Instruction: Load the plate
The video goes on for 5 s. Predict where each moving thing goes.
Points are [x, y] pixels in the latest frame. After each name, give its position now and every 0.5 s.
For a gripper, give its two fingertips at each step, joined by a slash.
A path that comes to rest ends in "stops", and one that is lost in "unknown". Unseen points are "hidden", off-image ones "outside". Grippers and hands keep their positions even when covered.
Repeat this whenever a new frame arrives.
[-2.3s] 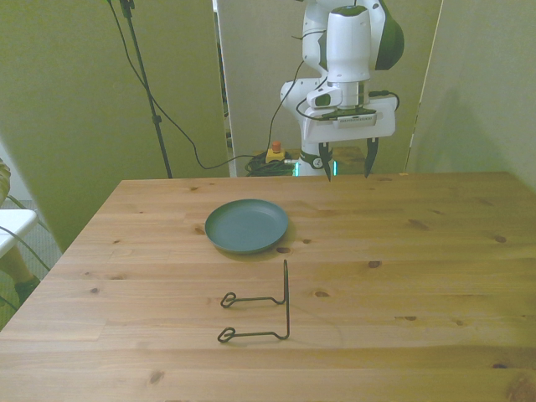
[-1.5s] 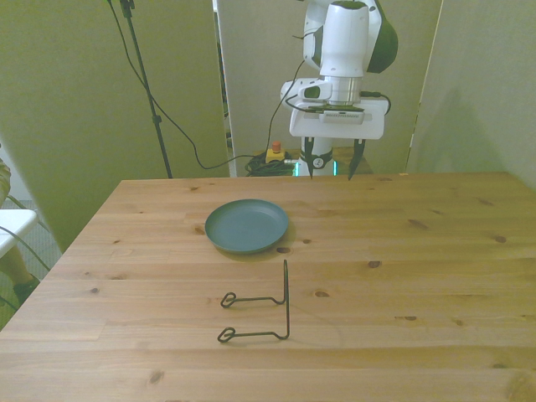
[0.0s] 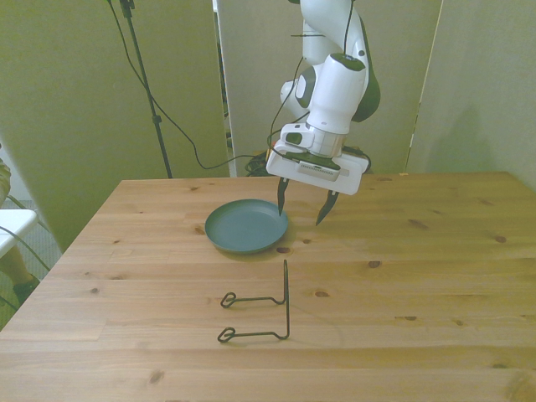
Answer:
teal plate: [246, 226] [246, 226] [246, 226] [246, 226] [250, 220] [257, 220] [270, 209] [286, 192] [289, 181] [283, 180] [271, 177]
robot gripper: [280, 215]/[317, 224] [280, 219]/[313, 227] [280, 222]/[309, 231] [282, 227]/[299, 232] [284, 229]/[290, 230] [295, 217]/[298, 218] [303, 193]/[307, 194] [317, 165]/[320, 165] [317, 149]/[320, 149] [307, 145]/[311, 144] [293, 138]/[296, 137]

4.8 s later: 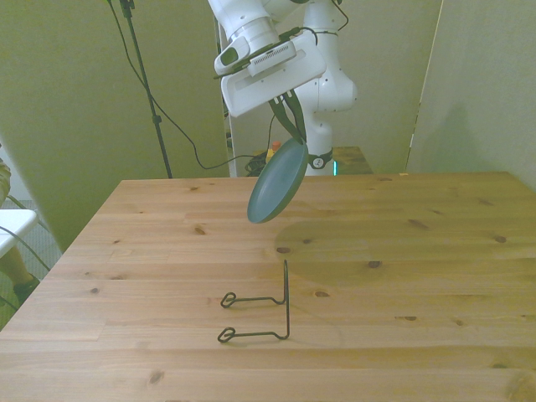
teal plate: [279, 180] [259, 173] [260, 183] [245, 182] [232, 185] [235, 207] [243, 221] [250, 231] [254, 242] [258, 254] [261, 263]
robot gripper: [302, 143]/[306, 142] [278, 130]/[281, 128] [281, 138]/[284, 135] [263, 134]/[267, 131] [249, 135]/[253, 132] [252, 155]/[256, 151] [261, 165]/[265, 161] [267, 175]/[271, 171] [269, 186]/[273, 182] [272, 197]/[275, 193] [274, 206]/[277, 202]

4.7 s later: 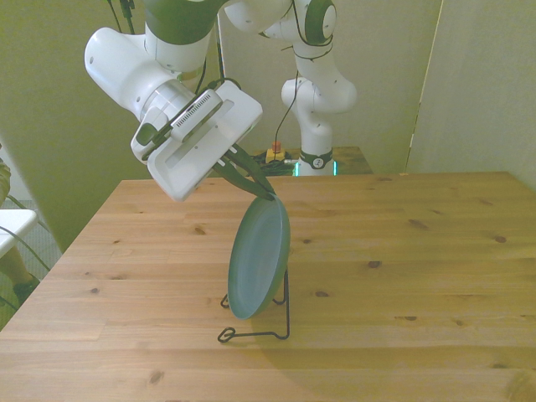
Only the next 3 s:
teal plate: [259, 256] [263, 267] [267, 276] [268, 272] stops
robot gripper: [272, 199]/[276, 195] [275, 210]/[278, 206] [276, 219]/[280, 215] [276, 215]/[280, 211] [276, 212]/[280, 207] [275, 211]/[278, 208] [273, 214]/[276, 210]

